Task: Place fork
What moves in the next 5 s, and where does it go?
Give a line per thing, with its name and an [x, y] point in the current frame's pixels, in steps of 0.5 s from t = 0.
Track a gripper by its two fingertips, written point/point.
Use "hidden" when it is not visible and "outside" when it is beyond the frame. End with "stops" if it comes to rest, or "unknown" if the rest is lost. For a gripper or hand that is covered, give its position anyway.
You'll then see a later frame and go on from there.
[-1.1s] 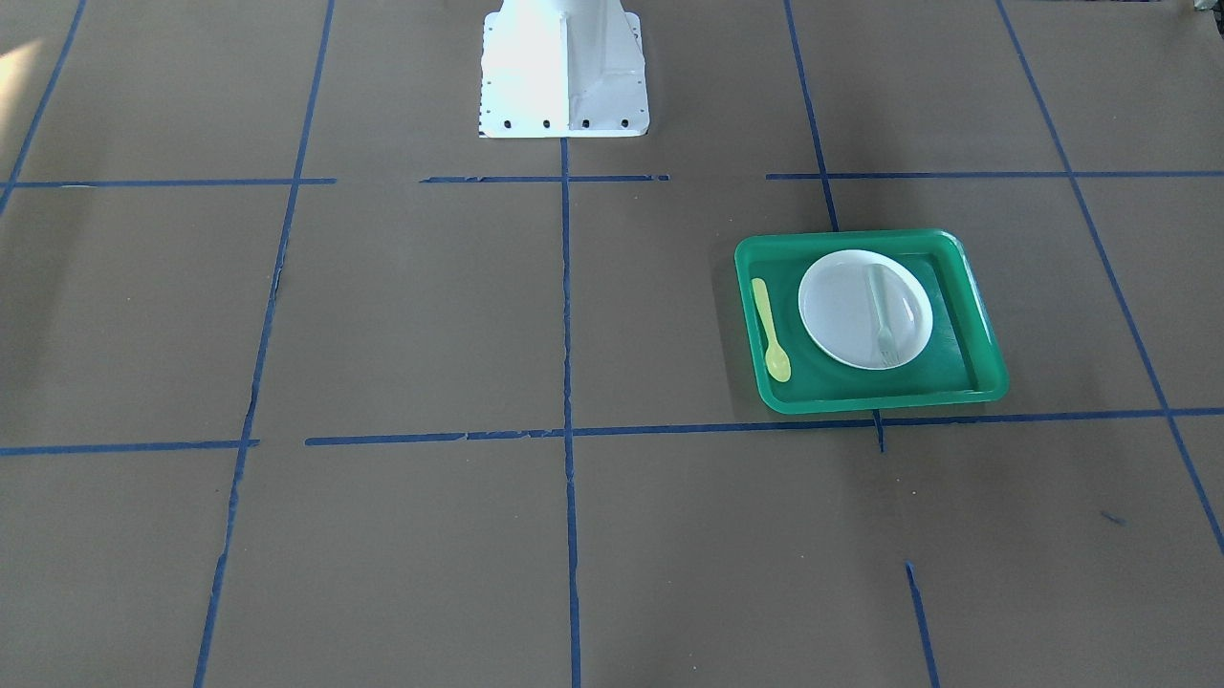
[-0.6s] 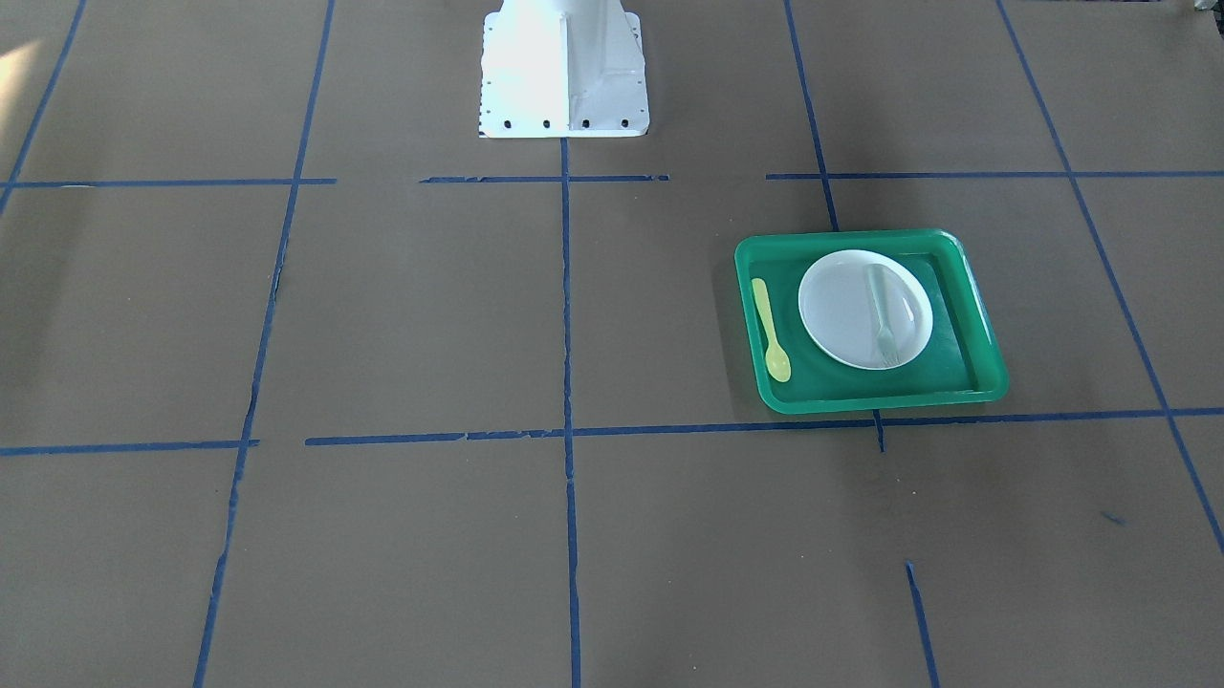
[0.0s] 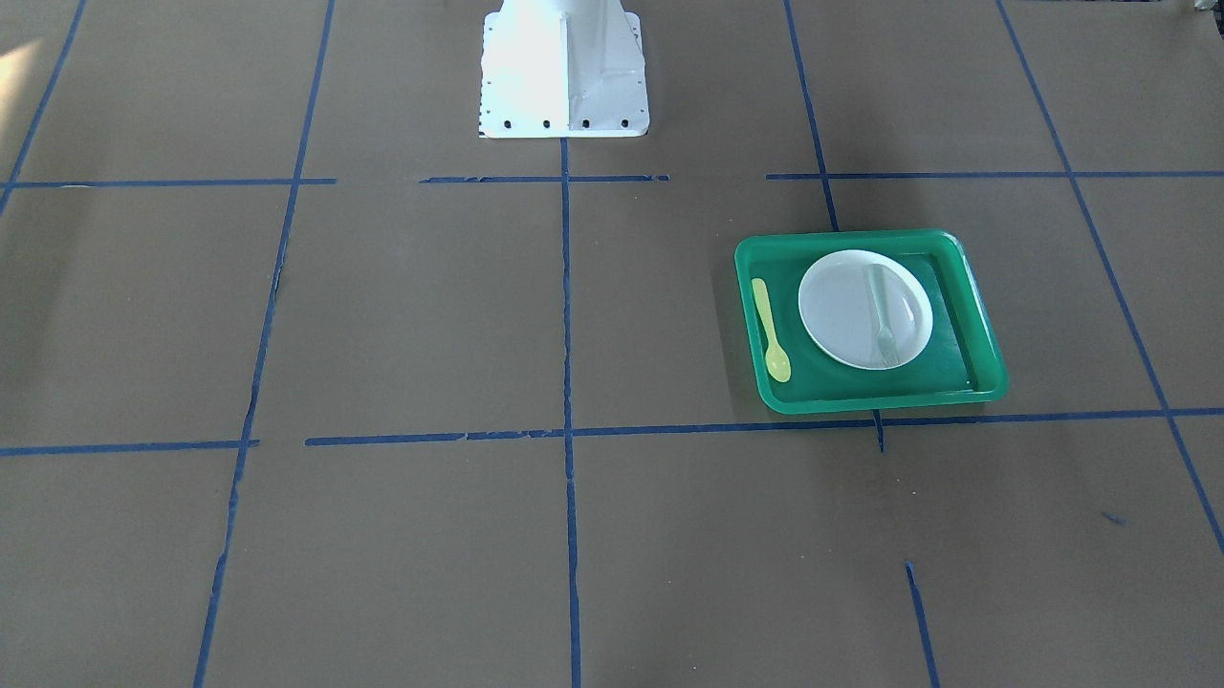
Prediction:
pale green plastic fork: [882, 313] [882, 313] [882, 313] [882, 313] [882, 313] [882, 313] [882, 313] [882, 313] [891, 316] [912, 316] [933, 317]
robot's left gripper: outside/[1218, 208] [1137, 273]/[1066, 266] [997, 291]/[933, 290] [927, 289]/[872, 289] [908, 290]/[861, 289] [900, 293]/[864, 293] [900, 295]/[868, 296] [896, 296]/[870, 296] [887, 297]/[875, 297] [884, 296]/[877, 296] [909, 293]/[902, 293]

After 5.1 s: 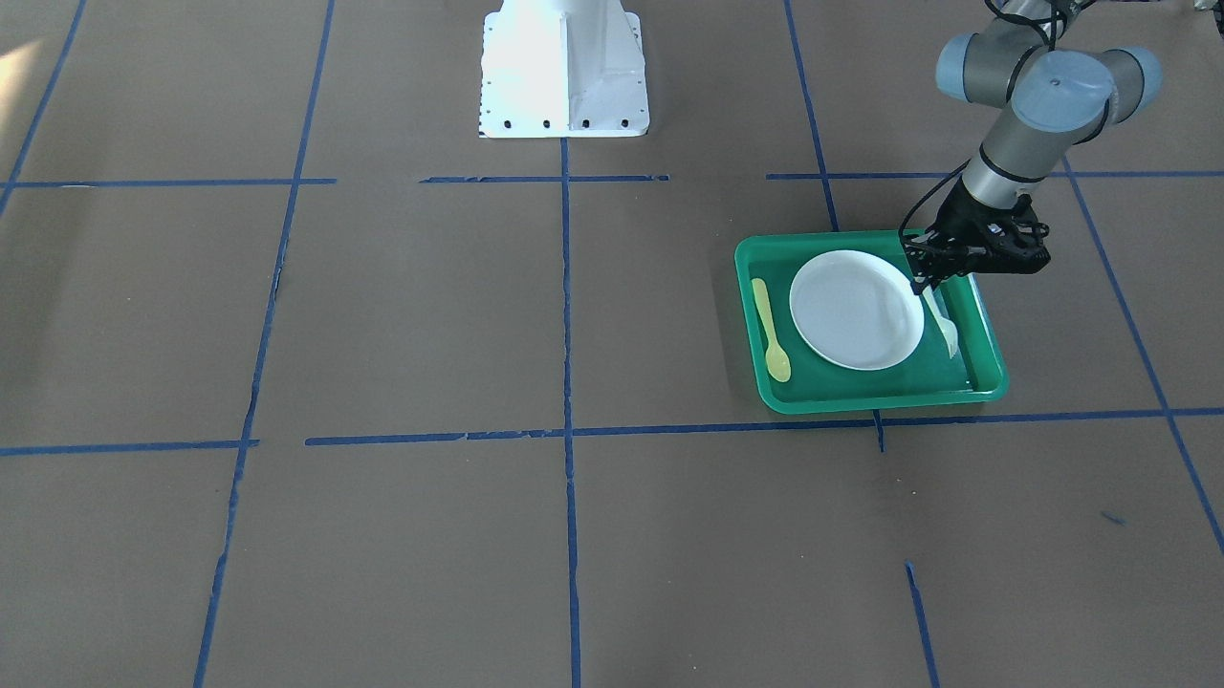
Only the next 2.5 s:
robot's left gripper: [925, 291]/[918, 291] [951, 290]/[923, 290] [1013, 286]/[952, 284] [1171, 266]/[1098, 259] outside outside

